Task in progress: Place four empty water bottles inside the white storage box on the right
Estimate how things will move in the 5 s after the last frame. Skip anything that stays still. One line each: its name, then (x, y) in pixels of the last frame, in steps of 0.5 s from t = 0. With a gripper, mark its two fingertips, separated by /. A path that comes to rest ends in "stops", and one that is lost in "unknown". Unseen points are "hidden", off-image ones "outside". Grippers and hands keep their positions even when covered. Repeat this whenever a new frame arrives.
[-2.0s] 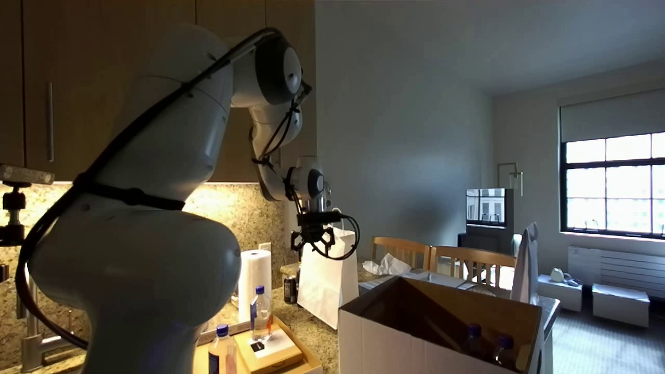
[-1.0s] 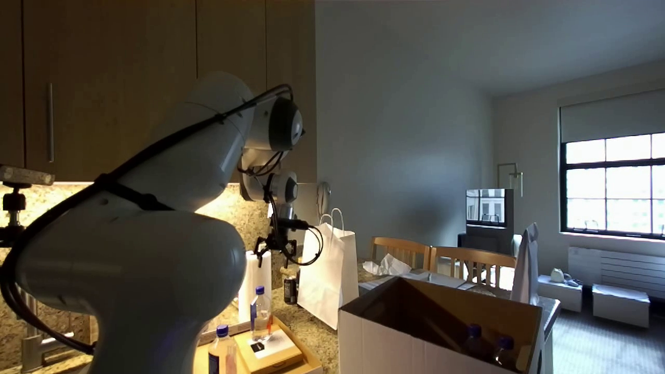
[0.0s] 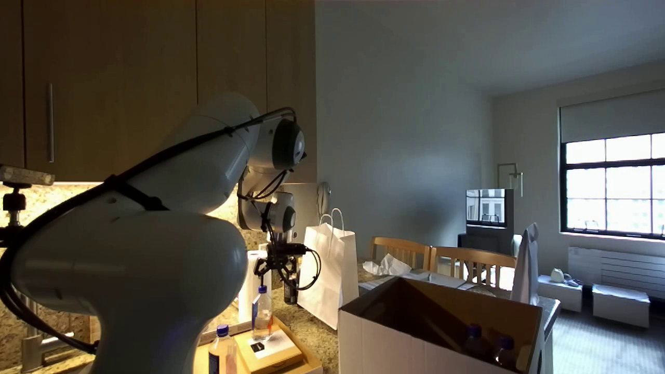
gripper: (286, 284)/(263, 286) (287, 285)/(264, 287) (285, 286)/(262, 291) (274, 288)/(251, 294) (275, 285)/(253, 291) (275, 280)/(253, 287) (271, 272)/(250, 279) (264, 281)/(242, 288) (253, 283)/(230, 287) (263, 282)/(241, 285) (266, 289)/(244, 290)

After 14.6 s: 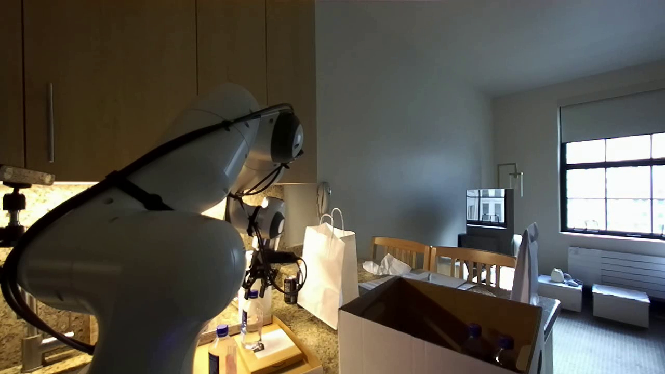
clear water bottle with blue cap: (251, 320) (253, 319) (257, 315) (271, 298) (296, 264) (325, 223) (356, 199) (384, 189) (419, 208) (434, 233) (442, 258)
gripper: (261, 297)/(246, 299) (259, 297)/(251, 298) (262, 294)/(254, 295) (270, 280)/(262, 281) (295, 247)/(287, 249) (326, 201)/(317, 203) (358, 177)/(349, 178) (388, 168)/(378, 169) (422, 182)/(411, 182) (456, 223)/(444, 222) (449, 237)/(438, 237)

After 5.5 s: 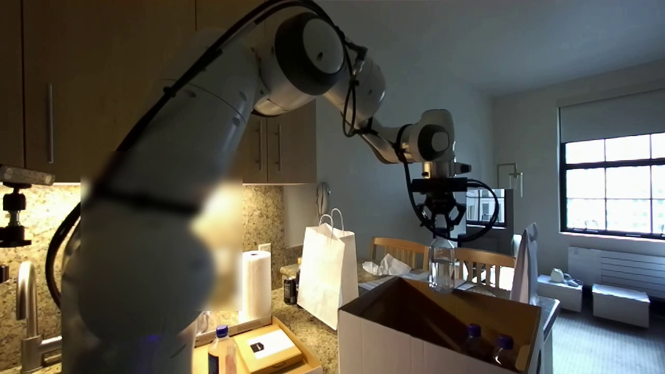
clear water bottle with blue cap: (442, 262) (439, 265) (430, 285) (433, 312) (430, 323) (431, 324) (428, 323) (420, 322) (412, 319) (403, 316) (397, 316)
white storage box: (439, 335) (439, 335) (439, 335) (439, 335) (439, 335) (439, 335) (438, 334) (437, 334) (432, 333) (426, 330) (422, 329)
gripper: (448, 238)/(436, 238) (447, 240)/(434, 239) (440, 259)/(428, 258) (439, 290)/(428, 288) (436, 298)/(425, 297) (438, 299)/(427, 296) (443, 302)/(431, 300) (430, 300)/(420, 298) (418, 295)/(408, 293) (412, 291)/(402, 289) (412, 283)/(392, 279)

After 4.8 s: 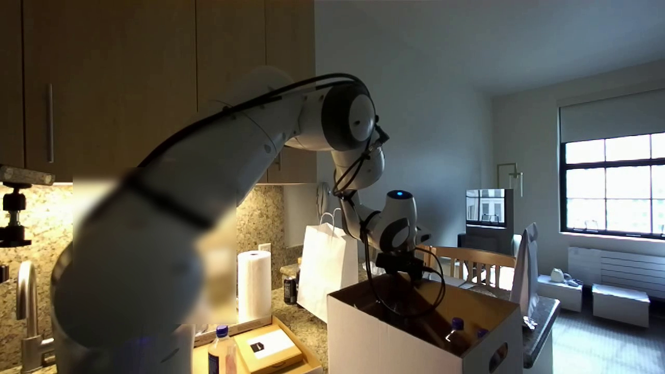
gripper: (411, 285)/(397, 282) (415, 283)/(390, 277) (411, 272)/(386, 267) (401, 228)/(377, 222) (370, 208)/(346, 206) (324, 216)/(299, 218) (301, 257)/(274, 261) (280, 281)/(252, 282) (279, 281)/(253, 283) (278, 280)/(252, 283) (261, 285)/(234, 290)

